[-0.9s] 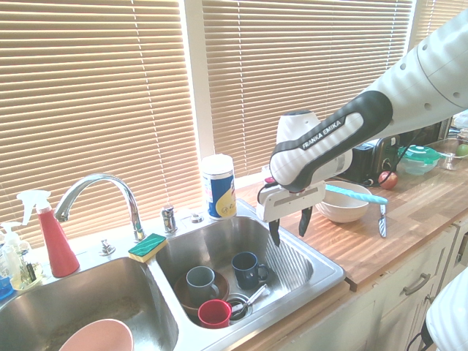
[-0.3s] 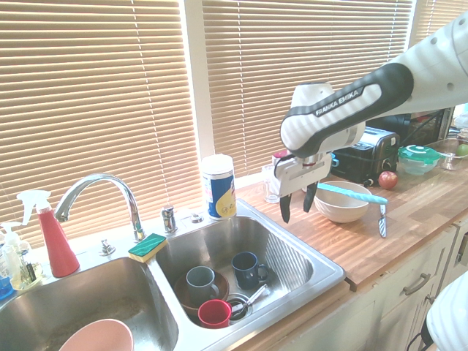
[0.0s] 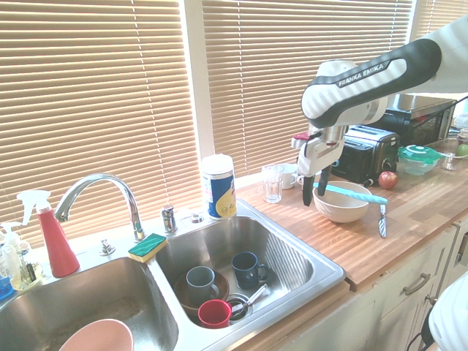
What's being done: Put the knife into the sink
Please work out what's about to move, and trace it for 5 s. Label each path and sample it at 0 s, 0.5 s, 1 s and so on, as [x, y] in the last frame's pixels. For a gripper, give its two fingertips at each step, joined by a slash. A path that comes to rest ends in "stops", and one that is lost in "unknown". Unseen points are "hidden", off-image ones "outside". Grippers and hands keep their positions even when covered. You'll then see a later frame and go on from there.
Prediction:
turquoise knife: [350, 193] [350, 193] [350, 193] [350, 193] [349, 193] [342, 195] [313, 201] [284, 207] [259, 251] [256, 275] [252, 287]
robot gripper: [307, 206]/[320, 195] [345, 196]/[348, 186] [352, 203]/[361, 191] [351, 203]/[360, 193] [353, 203]/[359, 196] [349, 204]/[352, 200] [319, 210]/[322, 206] [289, 216]/[293, 212] [262, 257]/[266, 253] [258, 281]/[263, 277] [254, 294]/[259, 288]

